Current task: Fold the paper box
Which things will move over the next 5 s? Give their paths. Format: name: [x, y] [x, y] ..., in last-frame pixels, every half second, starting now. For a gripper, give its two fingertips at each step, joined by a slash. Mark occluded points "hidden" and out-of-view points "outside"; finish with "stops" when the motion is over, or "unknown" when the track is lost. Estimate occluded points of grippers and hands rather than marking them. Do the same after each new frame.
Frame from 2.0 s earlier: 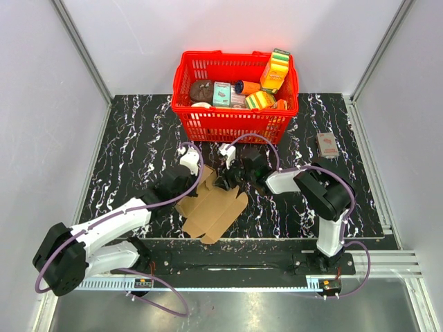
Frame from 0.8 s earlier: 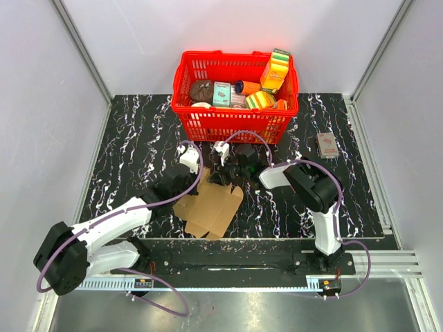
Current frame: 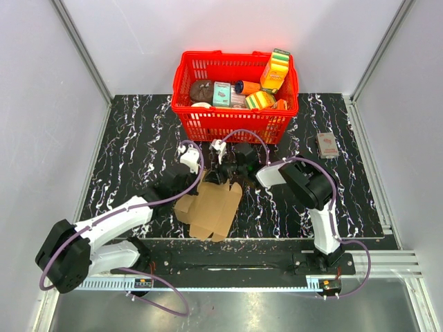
brown cardboard box: [208, 206] [208, 204] [207, 202] [217, 199] [243, 202] [261, 204] [262, 199] stops
left gripper: [197, 194]/[194, 192] [197, 193]/[193, 191] [194, 187]/[191, 184] [190, 174]/[187, 172] [185, 170]/[183, 168] [180, 174]/[179, 172] [176, 178]/[175, 176] [175, 180]/[173, 178] [175, 178]/[174, 176] [199, 187]/[197, 184] [227, 197]/[223, 194]
right gripper: [204, 180]/[219, 184] [203, 180]/[219, 184] [206, 177]/[217, 180] [221, 170]/[226, 173] [240, 169]/[245, 172] [243, 176]/[249, 177] [237, 182]/[243, 181] [235, 187]/[240, 184] [226, 177]/[235, 178] [250, 166]/[261, 170] [278, 156]/[292, 162]

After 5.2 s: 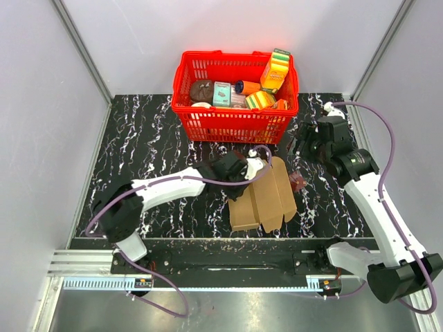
brown cardboard box: [261, 196] [261, 196] [254, 190] stops
left gripper: [236, 200]/[232, 198] [233, 194]/[230, 192] [224, 193]/[221, 191] [218, 191]/[215, 190] [213, 187]/[209, 187] [208, 186]/[204, 186] [205, 187]/[201, 186] stops
right gripper: [288, 152]/[302, 160] [301, 152]/[316, 163] [299, 159]/[318, 172] [295, 164]/[316, 179] [291, 168]/[311, 186] [286, 171]/[306, 188] [283, 173]/[305, 187] [284, 175]/[306, 187] [285, 176]/[306, 187] stops

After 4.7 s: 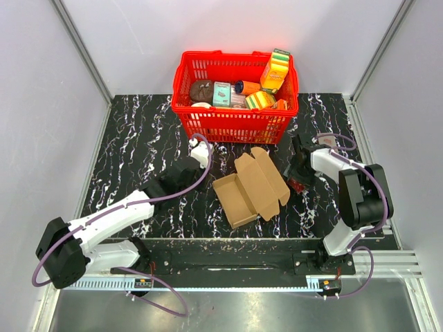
right gripper: [287, 177]/[305, 187] [287, 178]/[302, 187] [294, 163]/[318, 176] [291, 161]/[318, 175] [286, 168]/[309, 183] [285, 171]/[307, 187] [286, 172]/[305, 186] [291, 175]/[301, 182] [292, 174]/[301, 180] [289, 166]/[311, 180] [287, 166]/[311, 181]

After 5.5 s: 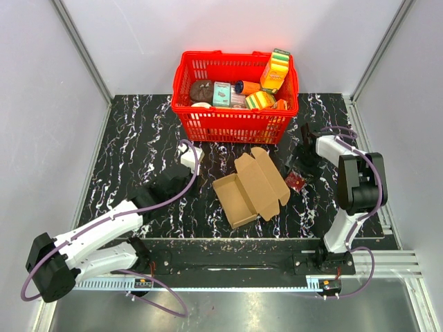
small red packet: [296, 181] [296, 181] [294, 181] [299, 177] [291, 171] [261, 162] [236, 192] [230, 195] stops
left gripper: [197, 196]/[194, 196] [196, 197]/[192, 196] [196, 197]/[192, 196] [195, 197]/[192, 196] [195, 197]/[191, 196] [194, 197]/[190, 196] [193, 198]/[190, 197] [193, 198]/[190, 197] [193, 197]/[190, 196] [194, 195]/[191, 194] [199, 185]/[196, 183]
right gripper: [287, 168]/[309, 182] [284, 170]/[306, 180] [289, 172]/[299, 177] [295, 168]/[304, 173] [287, 163]/[296, 167] [258, 157]/[266, 159] [230, 187]/[240, 187] [226, 190]/[246, 187] [254, 173]/[271, 175] [267, 166]/[277, 172] [263, 165]/[272, 169]

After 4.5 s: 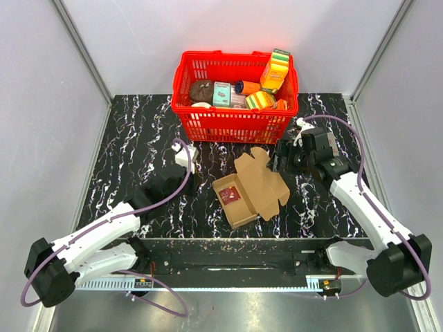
small red packet: [230, 195] [230, 195] [230, 195] [228, 196] [234, 198] [239, 210] stops
left gripper: [195, 195]/[191, 194] [199, 184]/[197, 182] [200, 182]/[197, 180] [200, 181]/[197, 179] [198, 183]/[195, 181] [197, 183]/[194, 181] [199, 181]/[199, 173] [203, 180]/[206, 163] [205, 176]/[208, 160] [215, 175]/[223, 167] [218, 175]/[225, 169]
right gripper: [268, 166]/[278, 172] [263, 165]/[271, 169] [262, 163]/[267, 165] [259, 159]/[263, 161] [254, 157]/[258, 158] [246, 164]/[250, 164] [260, 166]/[266, 169] [278, 168]/[286, 174] [274, 174]/[285, 179] [274, 178]/[285, 181] [274, 179]/[284, 182]

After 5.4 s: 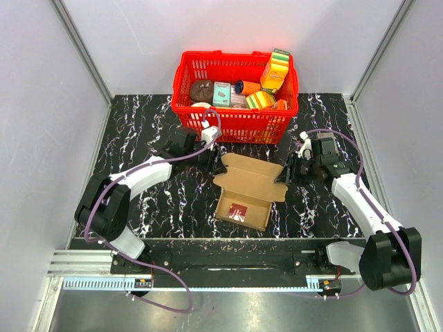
brown cardboard box: [249, 191] [249, 192] [249, 192] [249, 191] [247, 190] [246, 187] [246, 187] [244, 186] [241, 186] [238, 185] [237, 179]
small red packet: [237, 212] [237, 212] [237, 212] [237, 212] [236, 210] [235, 207] [234, 207] [232, 206] [230, 205] [228, 204] [228, 196]
left gripper: [221, 174]/[226, 170] [221, 176]/[227, 172] [221, 178]/[225, 174] [220, 180]/[224, 176] [218, 180]/[222, 176] [217, 178]/[223, 174] [217, 176]/[222, 172] [215, 176]/[220, 172] [212, 177]/[217, 172] [208, 179]/[212, 174] [208, 183]/[212, 179]
right gripper: [275, 181]/[284, 183] [275, 183]/[284, 186] [278, 184]/[284, 186] [277, 183]/[283, 186] [276, 181]/[281, 185] [273, 179]/[280, 183] [273, 178]/[279, 183] [271, 179]/[278, 183] [269, 179]/[276, 183] [266, 178]/[272, 182] [262, 170]/[267, 177]

